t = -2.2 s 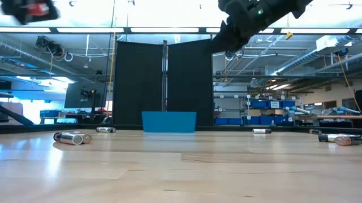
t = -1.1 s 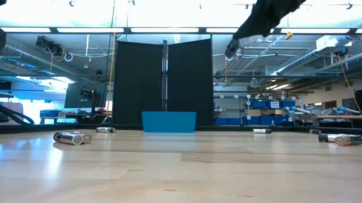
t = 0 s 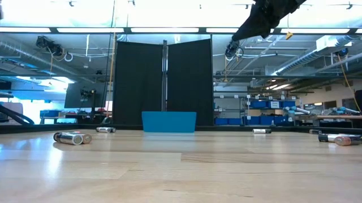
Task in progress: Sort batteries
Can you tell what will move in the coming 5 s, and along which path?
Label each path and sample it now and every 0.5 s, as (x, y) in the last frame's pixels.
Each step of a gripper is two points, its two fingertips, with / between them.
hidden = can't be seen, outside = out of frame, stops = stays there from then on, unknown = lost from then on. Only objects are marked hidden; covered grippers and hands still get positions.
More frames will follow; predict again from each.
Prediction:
silver battery: (104, 130) (104, 130) (104, 130) (104, 130) (104, 130) (102, 130) (101, 130) (120, 108) (152, 72) (177, 39) (189, 28)
red and black battery: hidden hidden hidden hidden hidden (118, 129) (123, 129) (128, 128) (132, 128) stops
robot's left gripper: outside (81, 55)/(81, 54) (97, 84)/(97, 84) (105, 110)/(103, 110) (102, 123)/(96, 125) (100, 128)/(94, 130) (95, 132)/(92, 133) (113, 123)/(113, 123) (162, 70)/(162, 68) (179, 44)/(178, 41) (191, 32)/(191, 29)
robot's right gripper: (233, 39)/(233, 39) (229, 40)/(229, 40) (228, 45)/(228, 45) (227, 45)/(227, 45) (228, 45)/(228, 45) (227, 45)/(227, 45) (227, 45)/(227, 45) (229, 48)/(229, 48) (215, 51)/(215, 51) (193, 28)/(194, 36) (191, 15)/(191, 25)

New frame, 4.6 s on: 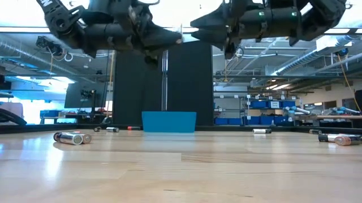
silver battery: (180, 34) (192, 27) (193, 26) (193, 26) (196, 24) (203, 21) (262, 25) hidden hidden hidden hidden
robot's left gripper: (182, 37)/(182, 34) (192, 30)/(191, 27) (193, 31)/(193, 28) (194, 31)/(193, 28) (194, 31)/(193, 28) (196, 34)/(193, 25) (195, 37)/(193, 29) (193, 43)/(190, 36) stops
robot's right gripper: (192, 23)/(192, 33) (191, 14)/(191, 24) (191, 14)/(191, 21) (191, 13)/(191, 18) (191, 13)/(190, 18) (202, 9)/(202, 13) (248, 25)/(249, 29) outside outside outside outside

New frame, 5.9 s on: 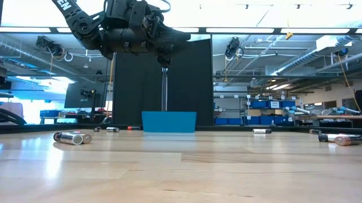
silver and black battery: (68, 138) (68, 138) (68, 138) (68, 138) (68, 138) (68, 138) (68, 138) (68, 138) (68, 138) (54, 138) (51, 138)
robot's left gripper: (192, 43)/(189, 36) (192, 43)/(189, 36) (192, 42)/(189, 36) (190, 44)/(190, 43) (174, 50)/(174, 50) (128, 78)/(127, 78) (94, 85)/(94, 85) (70, 106)/(68, 105) (86, 127)/(77, 126) (78, 140)/(68, 140) (82, 139)/(78, 139)
robot's right gripper: outside outside outside (323, 59)/(323, 59) (232, 84)/(232, 84) (211, 98)/(211, 98) (206, 100)/(206, 100) stops

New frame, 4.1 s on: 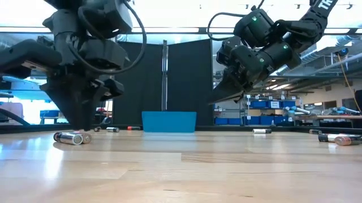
copper and black battery: (79, 138) (78, 138) (88, 138) (122, 112) (150, 76) (165, 75) (167, 107) hidden hidden hidden hidden
silver and black battery: (68, 138) (51, 138) stops
robot's left gripper: (86, 129)/(76, 128) (78, 140)/(69, 140) (87, 138)/(83, 138) (118, 119)/(116, 119) (154, 70)/(153, 69) (165, 72)/(165, 71) (164, 107)/(164, 107) (167, 124)/(167, 124) (167, 128)/(167, 128) (168, 124)/(168, 124) (173, 109)/(173, 109)

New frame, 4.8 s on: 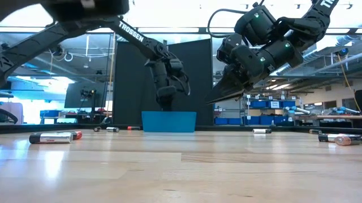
robot's left gripper: (169, 115)/(170, 115) (177, 106)/(177, 106) (180, 84)/(180, 84) (165, 53)/(165, 53) (162, 58)/(162, 58) (162, 59)/(162, 58) (160, 65)/(160, 65) stops
robot's right gripper: (207, 100)/(206, 102) (207, 99)/(207, 102) (215, 98)/(215, 101) (265, 103)/(266, 103) (287, 112)/(292, 111) (288, 105)/(288, 104) (321, 117)/(312, 113) (325, 124)/(311, 120) (326, 119)/(312, 116) (303, 116)/(304, 115) (322, 116)/(322, 116)

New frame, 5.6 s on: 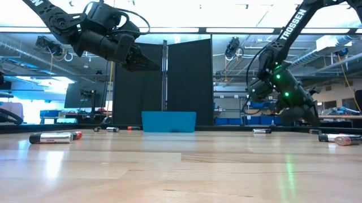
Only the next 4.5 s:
copper and black battery: (315, 132) (315, 132) (312, 132) (307, 131) (309, 132) (314, 132) (318, 132) stops
robot's right gripper: (318, 126)/(318, 126) (320, 128)/(320, 127) (312, 124)/(312, 124) (297, 115)/(301, 113) (294, 125)/(302, 123) (302, 120)/(303, 120) (325, 117)/(325, 116) (321, 126)/(321, 126) (316, 128)/(316, 128) (316, 128)/(316, 128)

